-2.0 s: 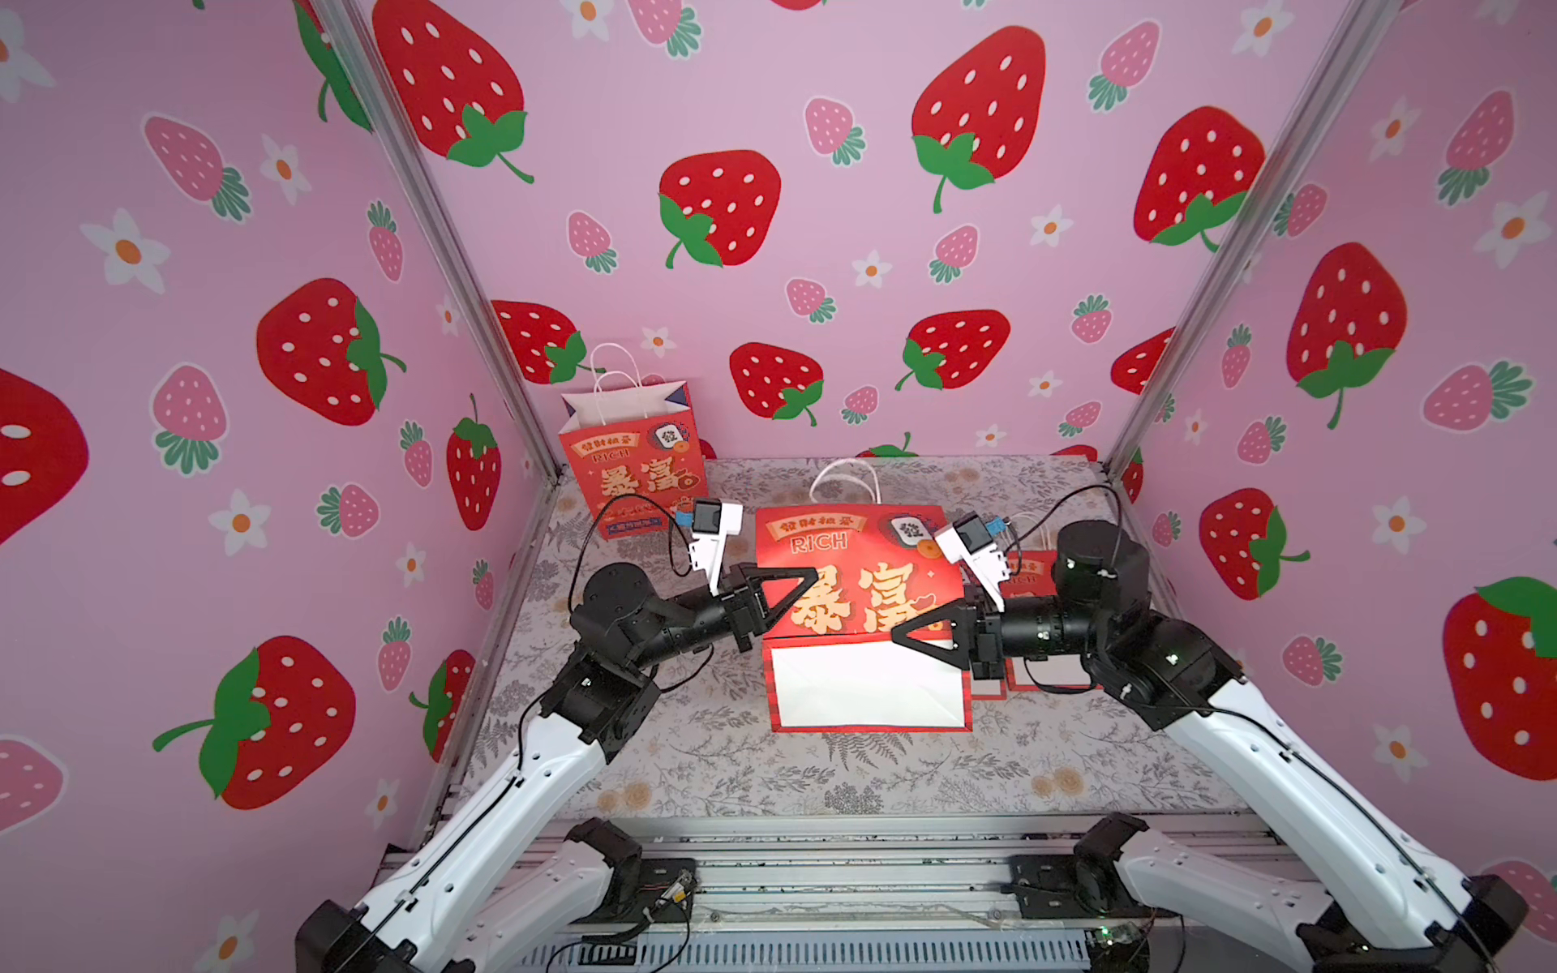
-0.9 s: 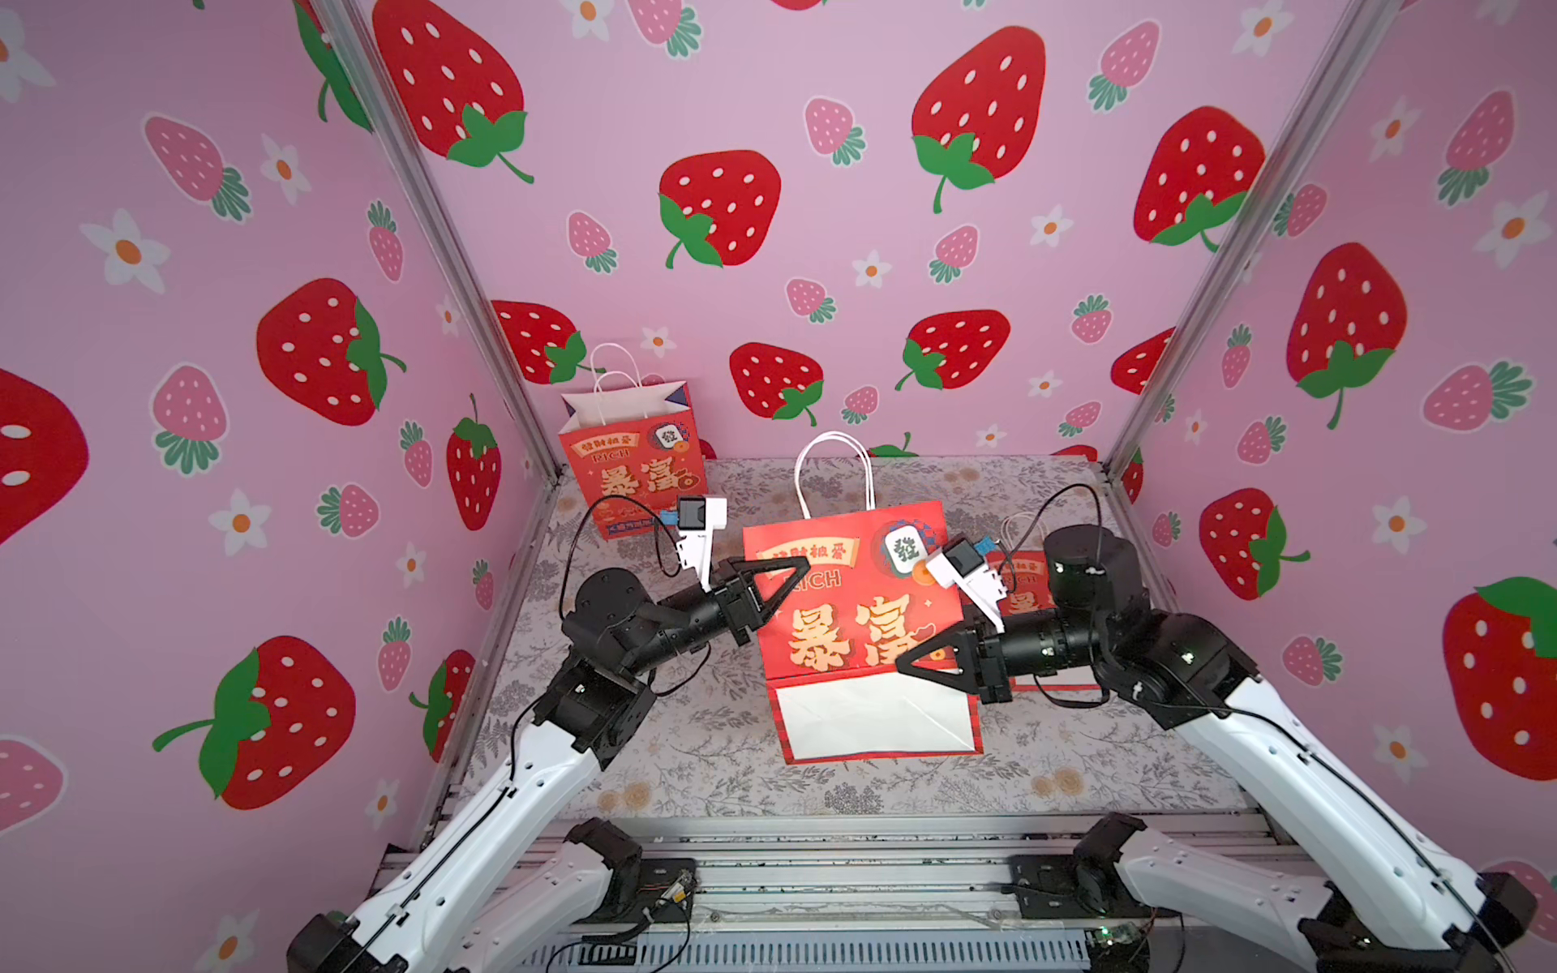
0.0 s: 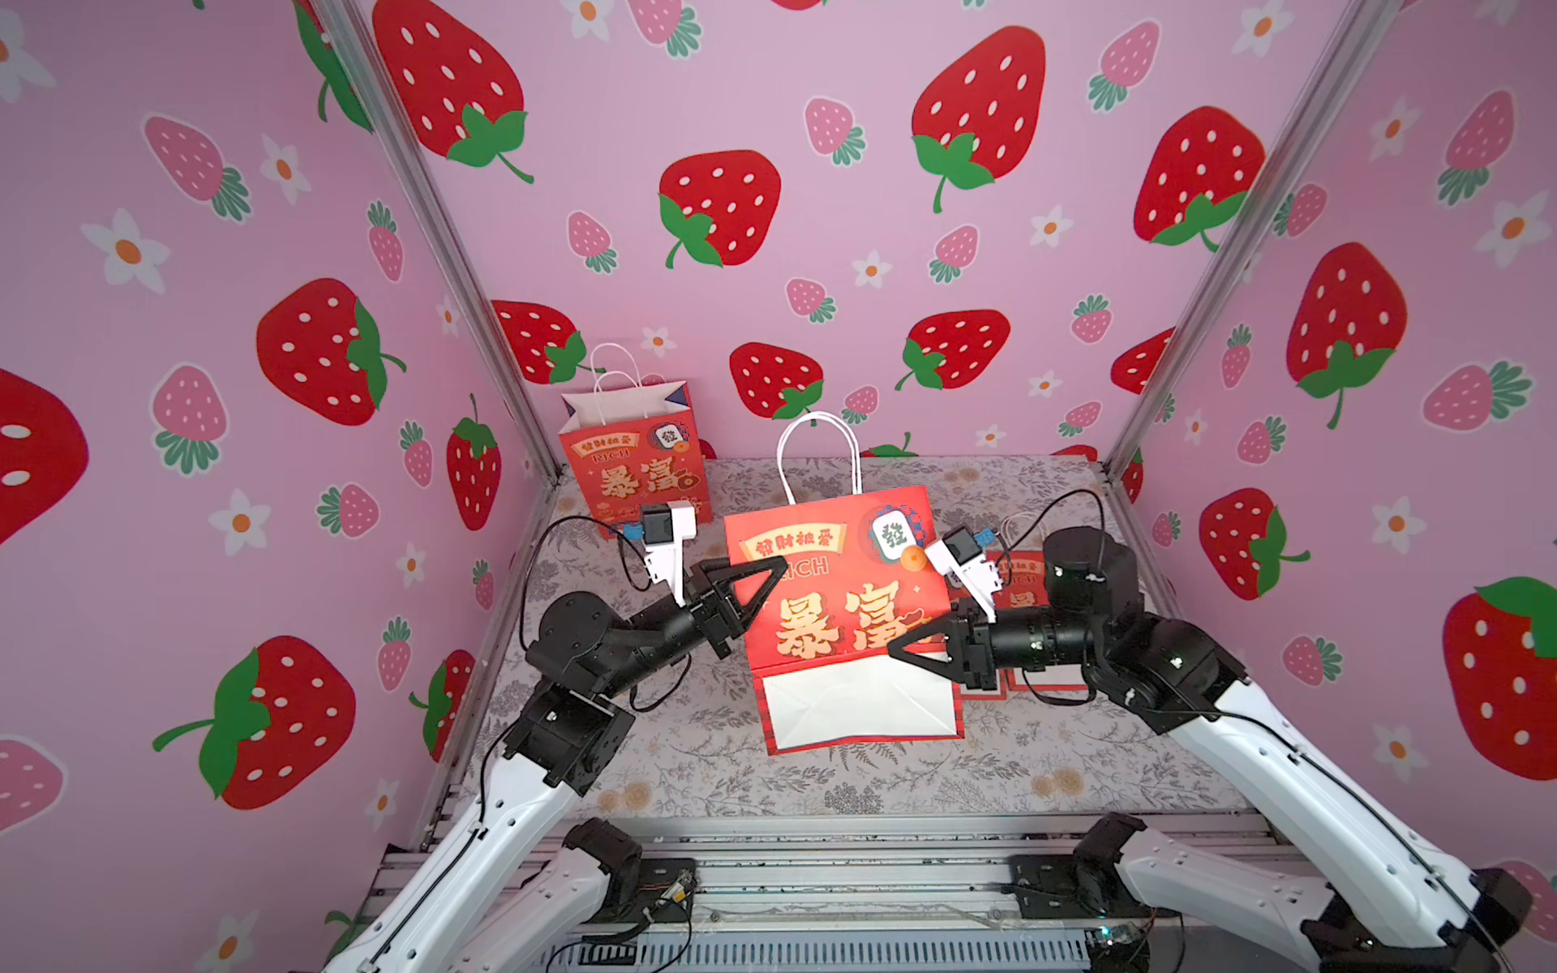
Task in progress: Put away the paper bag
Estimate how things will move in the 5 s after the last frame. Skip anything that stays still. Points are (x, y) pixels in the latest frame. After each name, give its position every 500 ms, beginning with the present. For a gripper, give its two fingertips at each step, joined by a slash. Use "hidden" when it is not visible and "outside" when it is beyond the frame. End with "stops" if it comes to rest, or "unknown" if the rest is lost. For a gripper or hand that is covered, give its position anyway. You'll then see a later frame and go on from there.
red paper bag with white handles: (844, 613) (856, 608) (869, 599) (877, 585) (873, 574) (863, 579) (833, 591) (785, 609) (788, 606) (797, 603) (801, 610)
robot's left gripper: (780, 558)/(784, 562) (810, 578)/(822, 595) (815, 585)/(821, 595) (827, 595)/(843, 625) (831, 592)/(834, 596) (829, 608)/(839, 619) (817, 616)/(818, 616) (770, 645)/(772, 645) (783, 626)/(784, 626) (790, 610)/(791, 610) (789, 615)/(790, 615)
robot's right gripper: (891, 648)/(893, 643) (892, 633)/(894, 628) (897, 620)/(898, 618) (928, 597)/(928, 595) (910, 591)/(911, 589) (896, 594)/(897, 593) (894, 605)/(906, 593) (905, 635)/(950, 618) (916, 628)/(967, 613) stops

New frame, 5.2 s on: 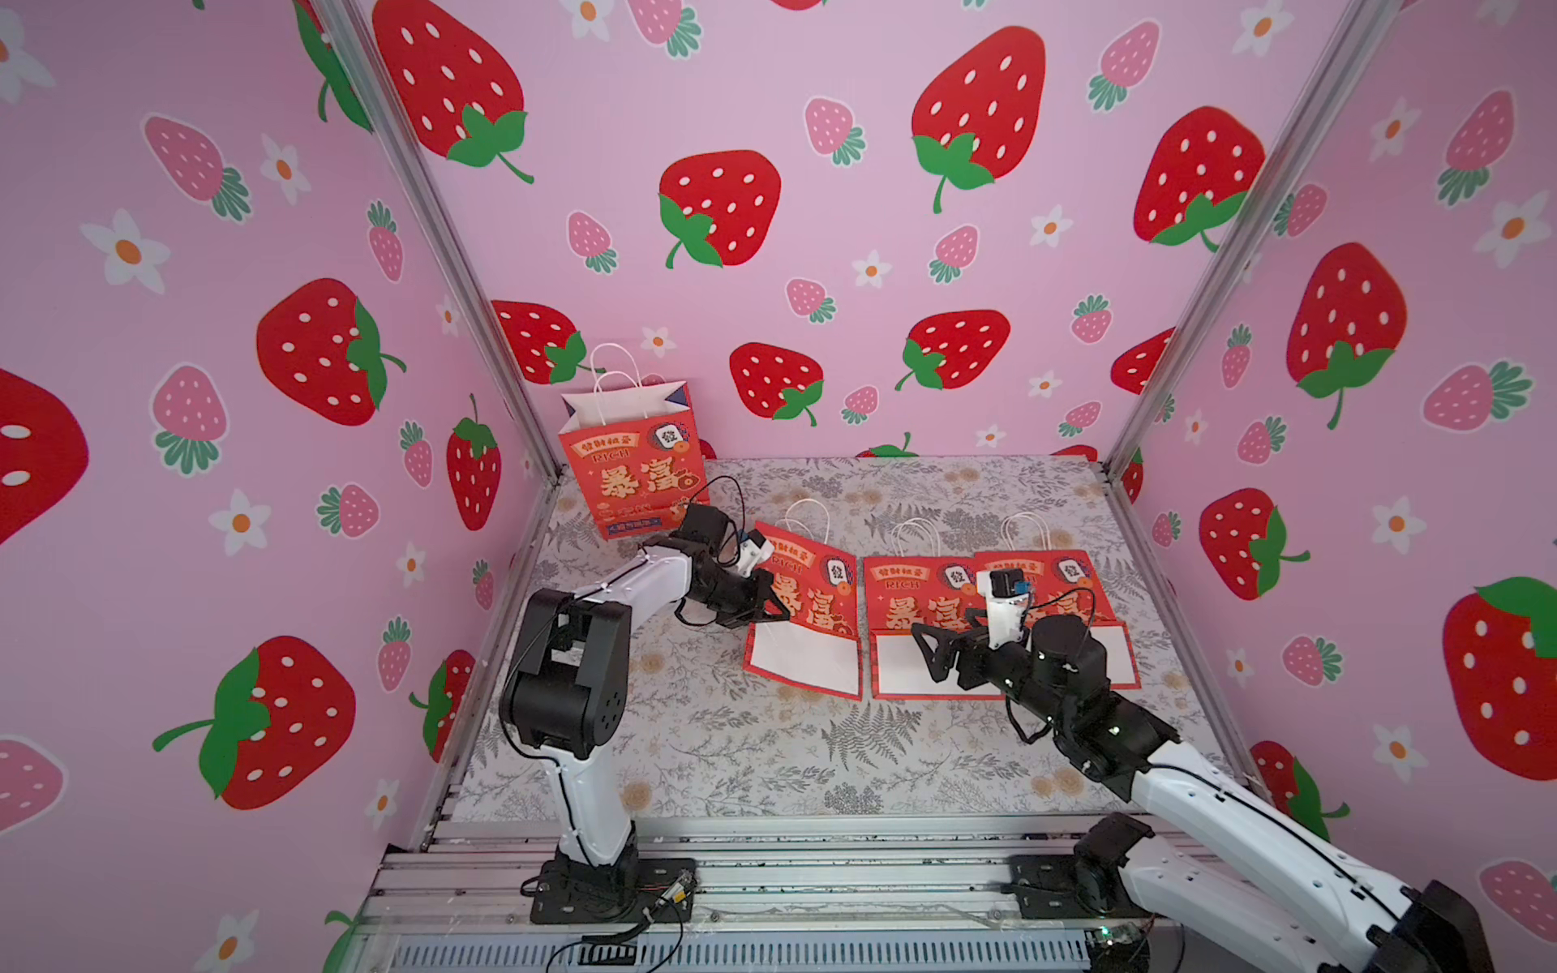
robot's left gripper: (789, 617)/(791, 616) (785, 626)/(791, 623) (779, 636)/(795, 628) (780, 635)/(800, 625) (780, 637)/(812, 622) (740, 622)/(787, 610) (671, 596)/(727, 589) (575, 556)/(630, 535) (559, 482)/(612, 469) (566, 460)/(613, 447) (581, 439)/(624, 428)

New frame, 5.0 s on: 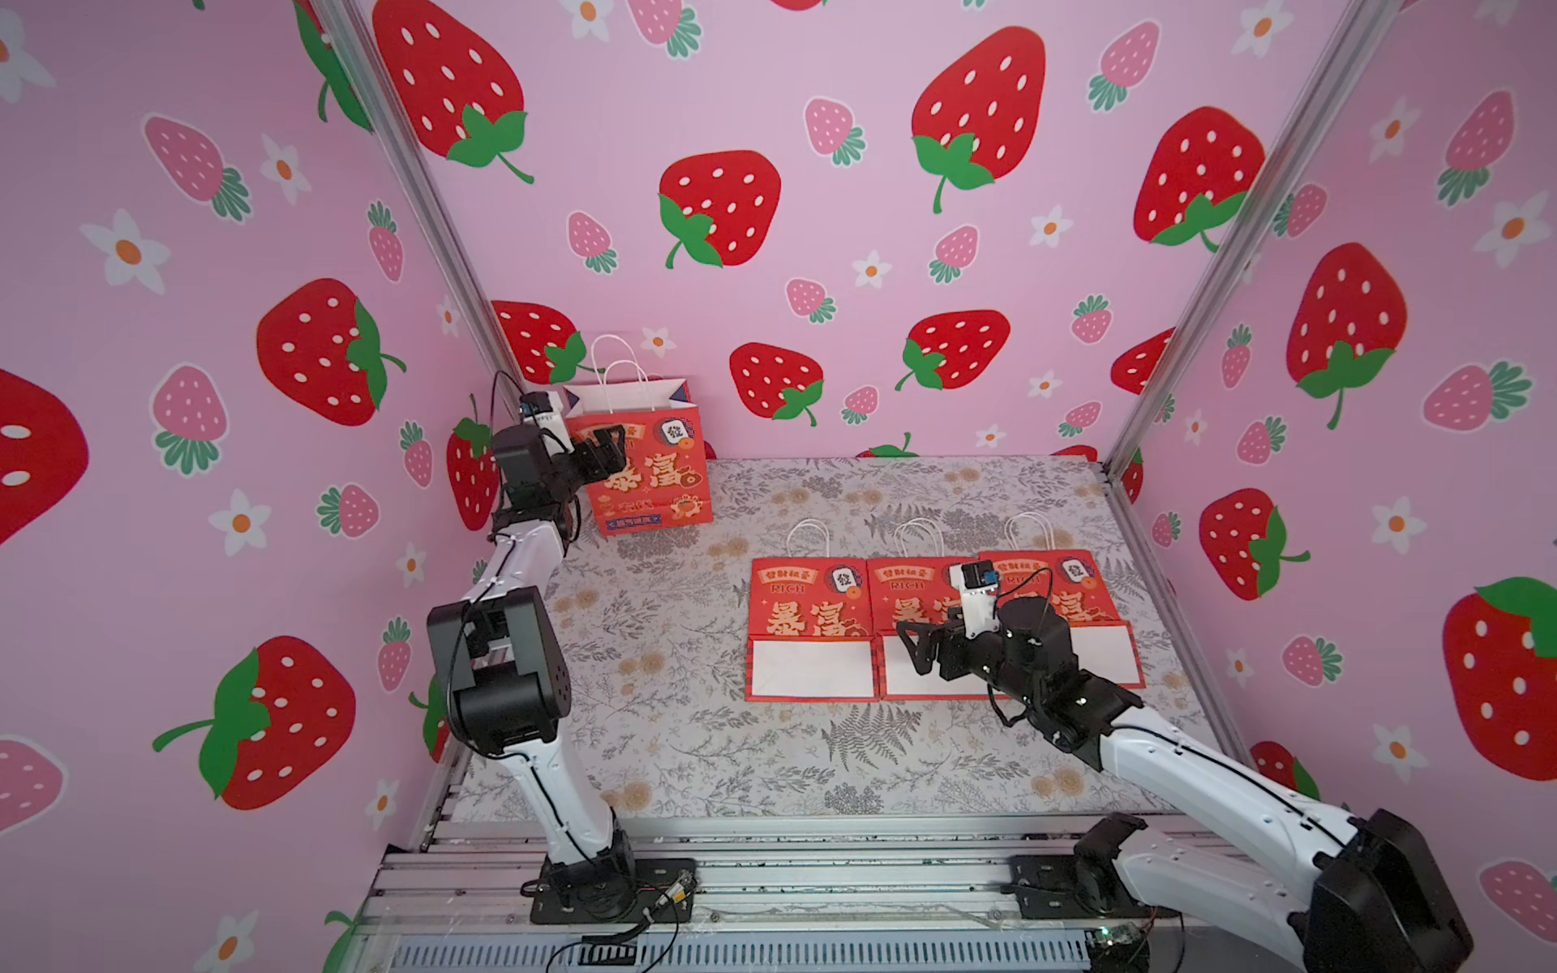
red paper bag with white handles: (637, 452) (637, 455) (633, 455) (637, 454) (642, 452) (672, 460) (691, 460) (698, 460) (701, 460) (707, 458) (726, 476)
robot's left gripper: (580, 439)/(624, 428) (640, 441)/(683, 437) (518, 457)/(553, 428) (530, 441)/(554, 410) (577, 416)/(593, 392) (623, 430)/(648, 412) (645, 462)/(687, 454) (670, 474)/(703, 473) (680, 482)/(695, 482) (696, 481)/(697, 481) (706, 488)/(707, 488)

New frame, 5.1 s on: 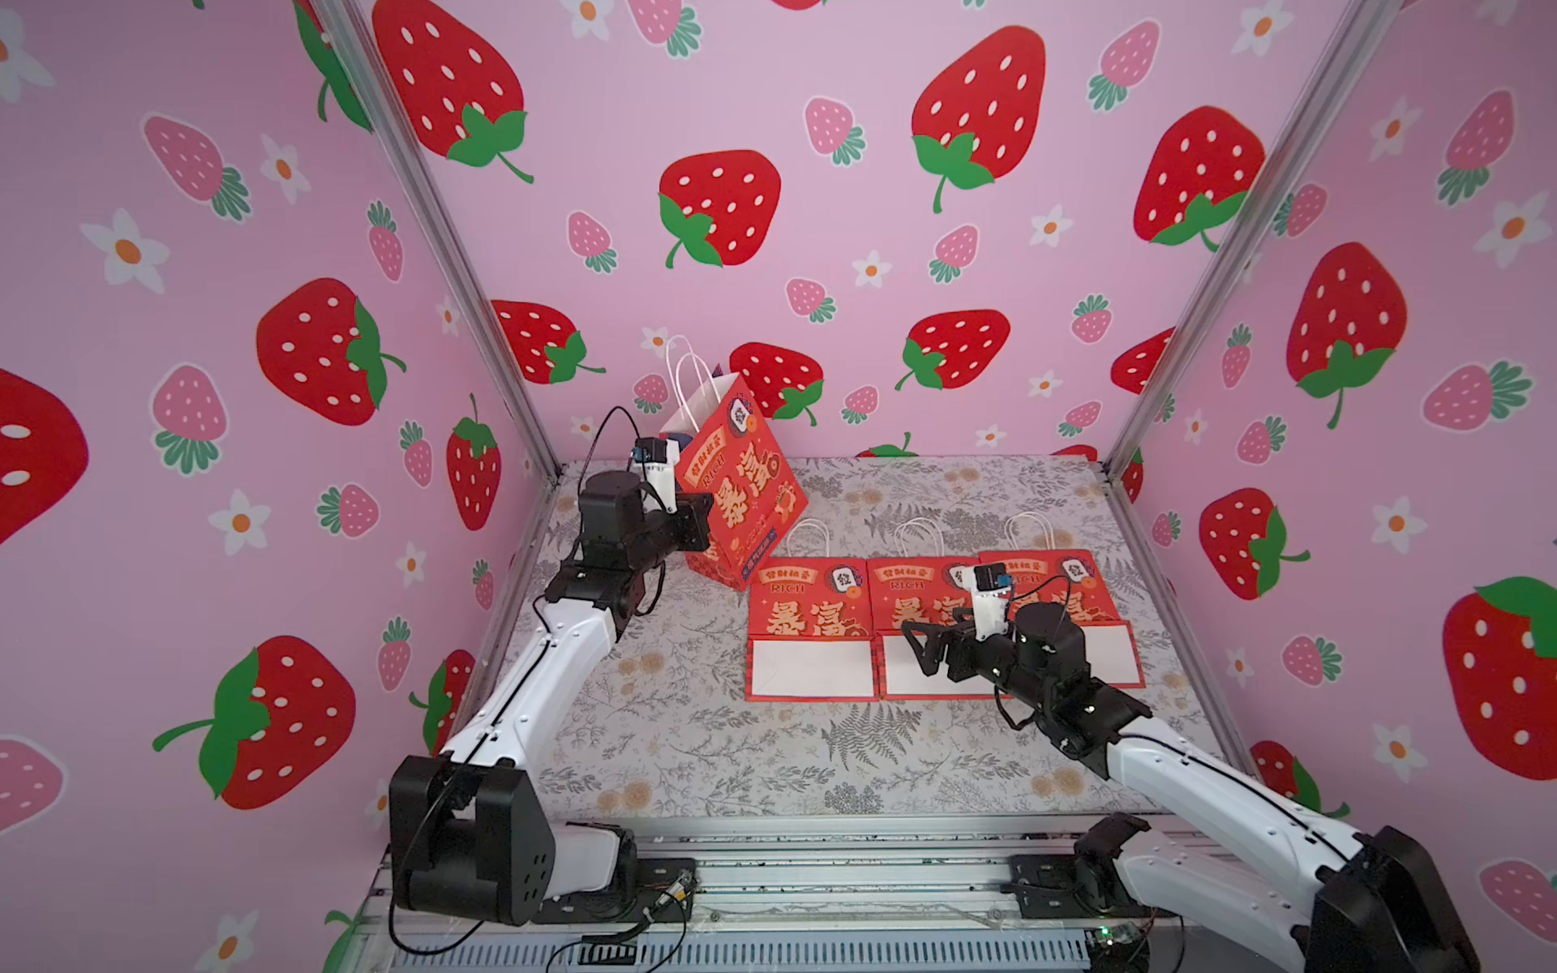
red paper bag with white handles: (730, 479) (769, 508) (805, 534) (821, 543) (824, 545) (830, 544) (836, 542) (842, 542) (882, 532) (903, 532) (910, 528)
robot's left gripper: (712, 498)/(713, 498) (730, 499)/(731, 499) (760, 516)/(761, 517) (767, 516)/(768, 516) (768, 515)/(769, 516) (770, 511)/(771, 511) (780, 511)/(780, 511) (780, 510)/(784, 512) (736, 507)/(761, 521) (753, 535)/(766, 544) (791, 545)/(794, 576)
robot's right gripper: (904, 625)/(952, 612) (906, 624)/(955, 613) (944, 540)/(978, 544) (904, 537)/(920, 534) (884, 541)/(908, 535) (885, 531)/(907, 524) (886, 515)/(896, 511) (891, 518)/(892, 517) (940, 506)/(940, 506) (975, 494)/(974, 493) (980, 482)/(978, 482)

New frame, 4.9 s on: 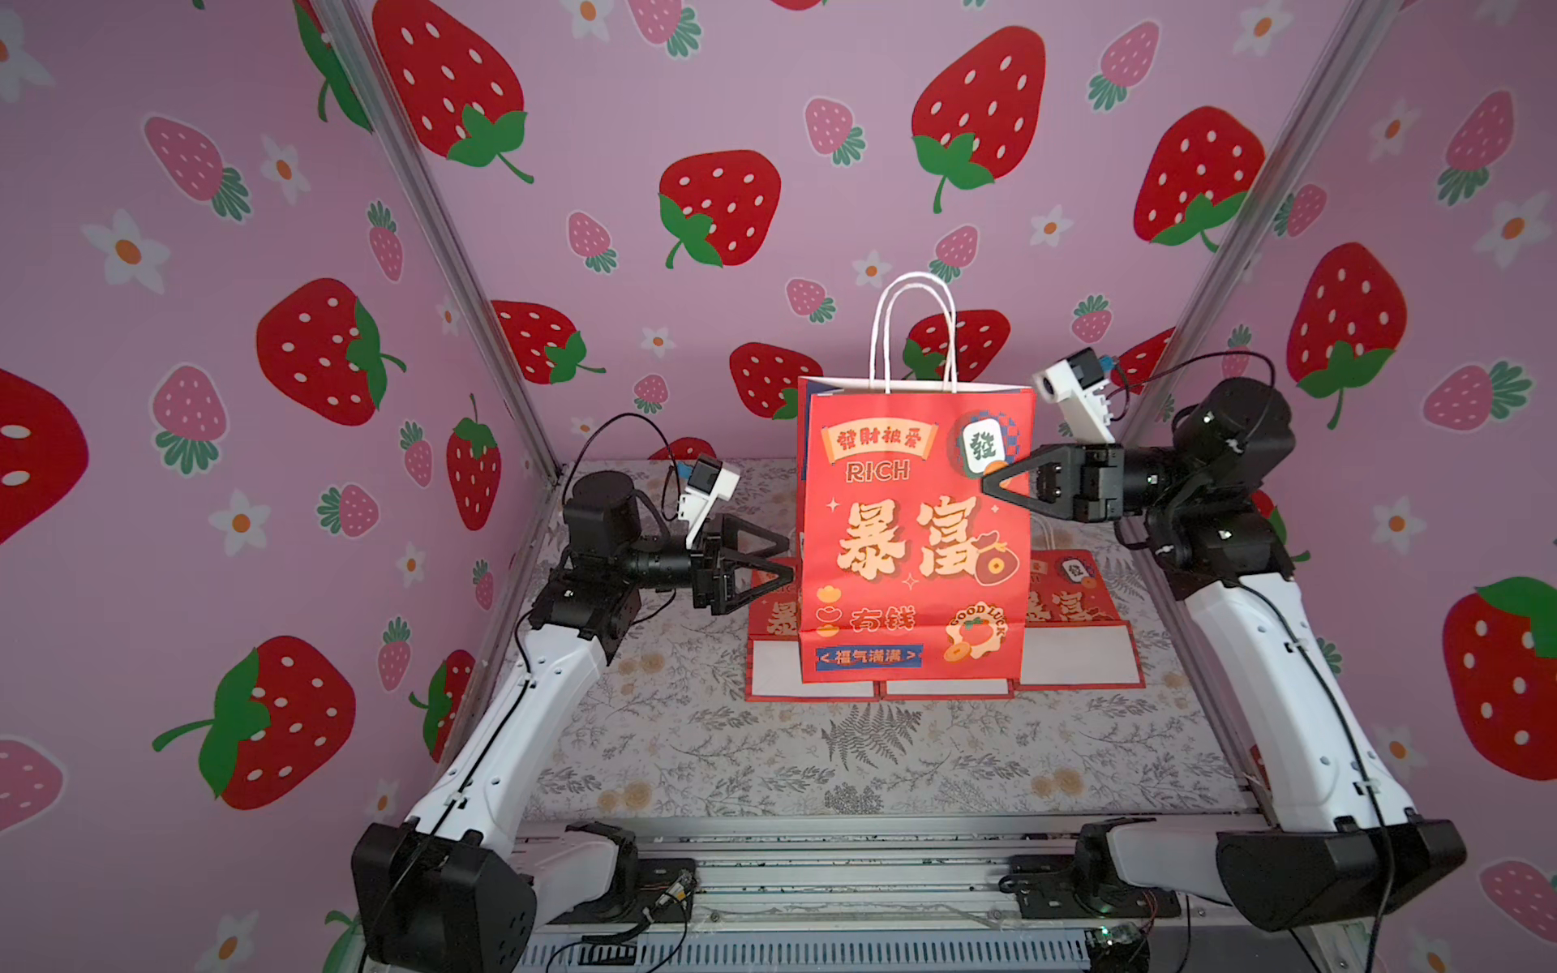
red paper bag with white handles: (912, 528) (903, 530) (899, 529) (892, 544) (891, 560) (890, 568) (881, 577) (885, 570) (879, 558) (832, 527) (813, 523)
robot's left gripper: (788, 545)/(791, 576) (815, 550)/(816, 581) (809, 538)/(816, 568) (810, 503)/(816, 540) (803, 497)/(816, 531) (806, 510)/(810, 553) (814, 522)/(818, 539) (822, 521)/(826, 528) (825, 530)/(825, 531) (776, 497)/(777, 497) (747, 481)/(748, 481)
robot's right gripper: (984, 482)/(983, 482) (971, 483)/(969, 482) (969, 479)/(968, 479) (959, 502)/(958, 502) (956, 520)/(955, 520) (956, 525)/(956, 524) (944, 534)/(944, 533) (953, 532)/(954, 531) (951, 528)/(953, 523) (949, 489)/(966, 493) (952, 535)/(957, 527)

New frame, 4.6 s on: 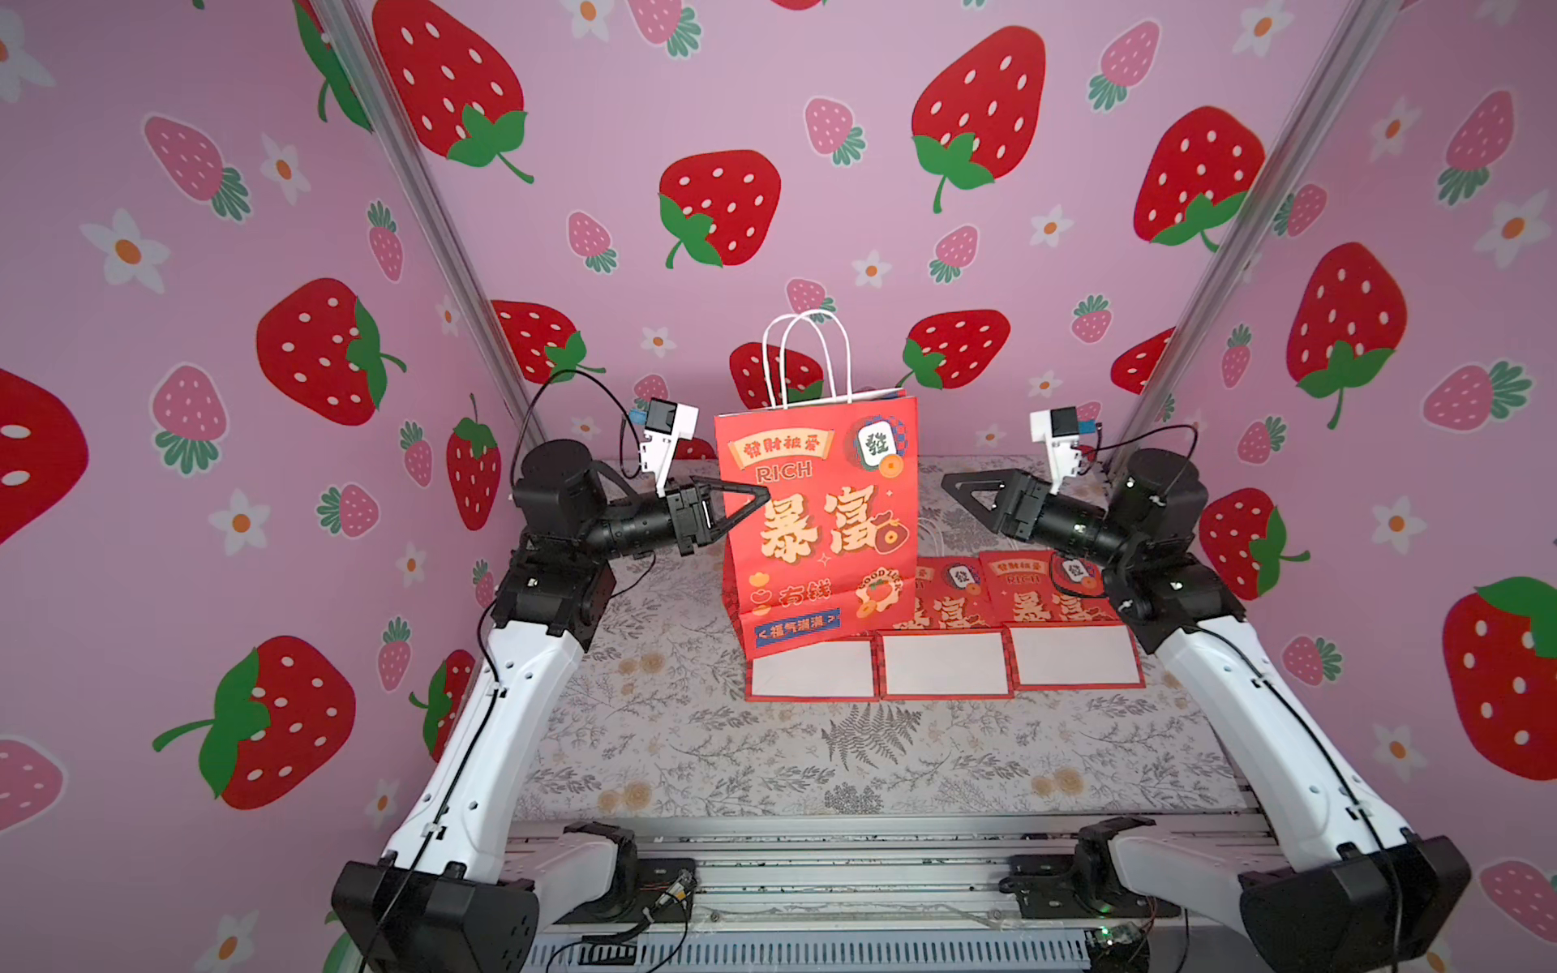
red paper bag with white handles: (822, 521) (810, 523) (826, 511) (840, 509) (841, 549) (826, 559) (824, 558) (836, 561) (846, 568) (858, 574) (878, 585)
robot's left gripper: (766, 493)/(767, 493) (749, 483)/(749, 483) (763, 449)/(763, 449) (789, 446)/(789, 446) (794, 486)/(794, 485) (783, 504)/(784, 504) (779, 503)/(779, 503) (791, 507)/(791, 507) (800, 514)/(800, 514) (808, 514)/(808, 514) (793, 535)/(809, 541)
robot's right gripper: (946, 480)/(960, 488) (951, 543)/(953, 532) (936, 568)/(926, 552) (891, 582)/(883, 564) (899, 557)/(897, 545) (926, 529)/(923, 523) (940, 532)/(926, 515) (914, 531)/(909, 513) (905, 525)/(903, 512) (904, 519)/(904, 515) (912, 537)/(912, 535)

